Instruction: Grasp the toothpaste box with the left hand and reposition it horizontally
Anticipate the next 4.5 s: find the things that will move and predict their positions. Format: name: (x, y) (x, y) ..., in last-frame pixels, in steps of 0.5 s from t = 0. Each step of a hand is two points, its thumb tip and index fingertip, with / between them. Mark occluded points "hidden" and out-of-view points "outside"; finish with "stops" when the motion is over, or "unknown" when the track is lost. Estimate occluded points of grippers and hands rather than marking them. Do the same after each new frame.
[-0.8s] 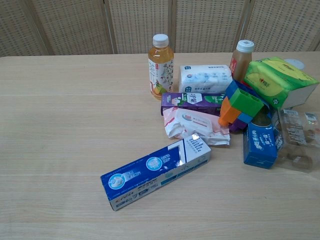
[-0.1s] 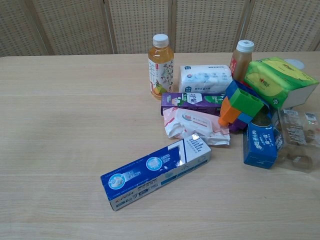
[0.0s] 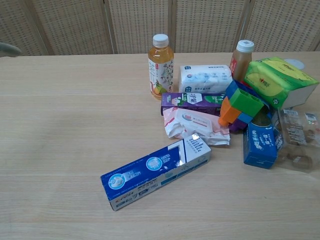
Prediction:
blue and white toothpaste box: (156, 172) (156, 172) (156, 172) (156, 170) (148, 162) (144, 160) (142, 161) (140, 158) (127, 107) (83, 30)
left robot hand: (0, 106)/(21, 52) (71, 145)/(122, 88) (123, 173)/(178, 116) (133, 189)/(188, 142) (111, 173)/(159, 129) (103, 175)/(147, 132) (103, 182)/(139, 142) (103, 176)/(129, 143) (94, 130)/(110, 92) (62, 57)/(72, 24)

